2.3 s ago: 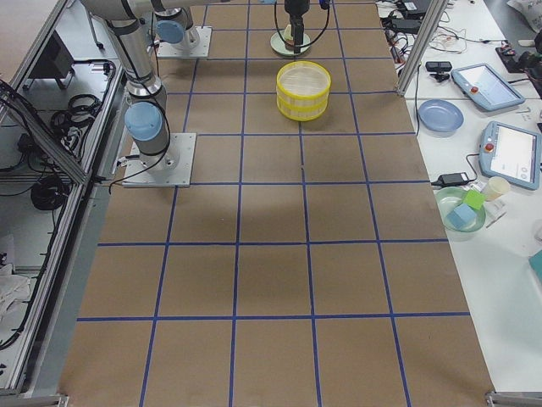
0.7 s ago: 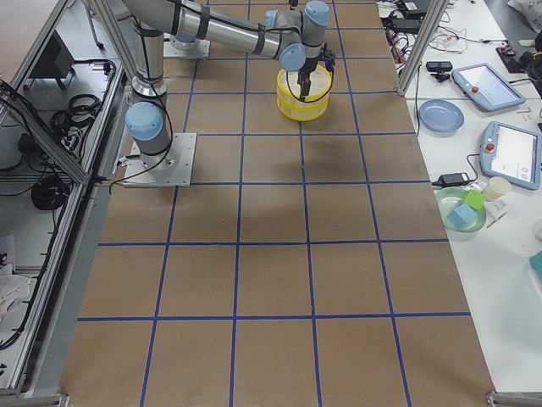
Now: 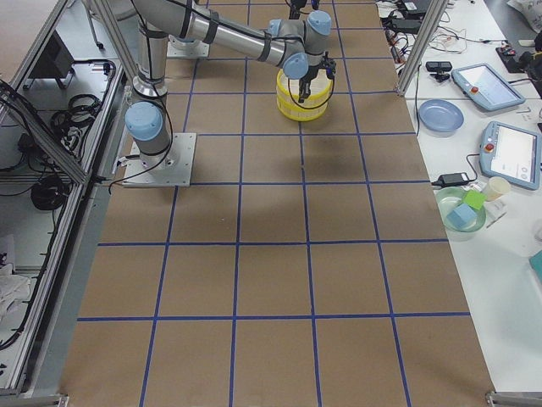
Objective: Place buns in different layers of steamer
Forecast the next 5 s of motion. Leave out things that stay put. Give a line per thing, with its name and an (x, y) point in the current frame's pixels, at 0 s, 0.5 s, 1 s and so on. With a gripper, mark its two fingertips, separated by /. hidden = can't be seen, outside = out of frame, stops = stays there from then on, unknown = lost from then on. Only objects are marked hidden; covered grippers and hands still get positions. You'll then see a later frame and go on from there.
yellow steamer layer with white liner: (303, 84) (303, 76) (309, 79) (313, 91) (316, 106) (316, 109) (315, 109) (313, 104) (309, 95) (305, 85) (300, 81)
robot's left gripper: (288, 24)/(289, 32) (287, 30)/(287, 33) (291, 26)/(292, 26) (301, 20)/(301, 20) (301, 44)/(301, 45) (290, 71)/(291, 72) (288, 74)/(292, 80) (297, 45)/(299, 58) (301, 22)/(302, 33) (294, 32)/(294, 41) (290, 40)/(290, 48)
robot's right gripper: (300, 99)/(301, 102) (304, 93)/(304, 94) (309, 93)/(309, 94) (314, 116)/(314, 117) (315, 127)/(314, 129) (314, 128)/(314, 129) (313, 128)/(313, 129) (313, 128)/(313, 130) (311, 120)/(311, 121) (304, 100)/(304, 101) (296, 93)/(296, 94)

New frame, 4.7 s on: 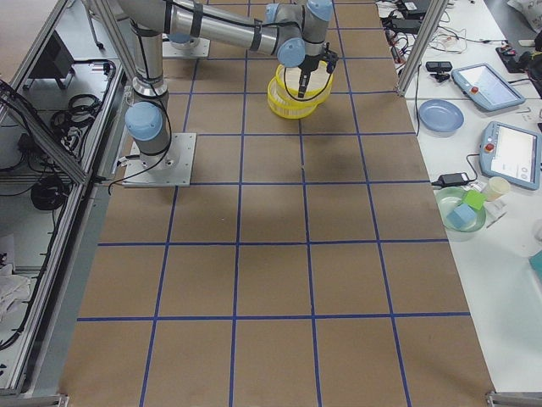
yellow steamer layer with white liner: (304, 81) (298, 81) (296, 81) stops
brown bun: hidden hidden hidden hidden hidden hidden (286, 40) hidden hidden (293, 82) (293, 82)
robot's left gripper: (292, 36)/(292, 45) (290, 42)/(290, 48) (290, 44)/(290, 46) (294, 36)/(294, 38) (296, 21)/(297, 22) (293, 22)/(293, 23) (288, 43)/(289, 44) (290, 65)/(291, 66) (289, 73)/(294, 78) (288, 66)/(296, 75) (298, 41)/(303, 51)
robot's right gripper: (301, 96)/(300, 97) (295, 93)/(294, 95) (292, 96)/(292, 97) (289, 98)/(289, 99) (292, 92)/(291, 99) (299, 70)/(298, 83) (299, 49)/(298, 63) (306, 51)/(306, 66) (305, 53)/(308, 70) (294, 47)/(296, 64) (297, 40)/(300, 57)

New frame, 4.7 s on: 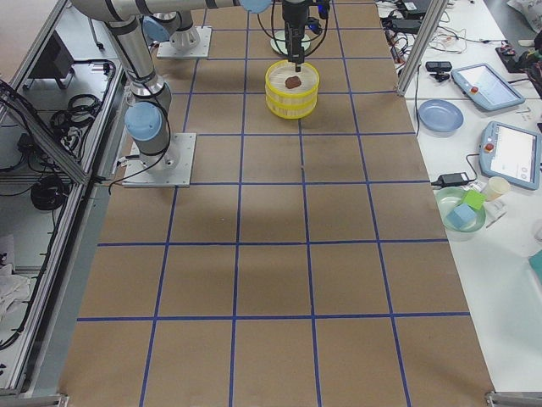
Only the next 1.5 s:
robot's left gripper: (290, 62)/(298, 71) (300, 29)/(303, 39) outside/(298, 3) outside

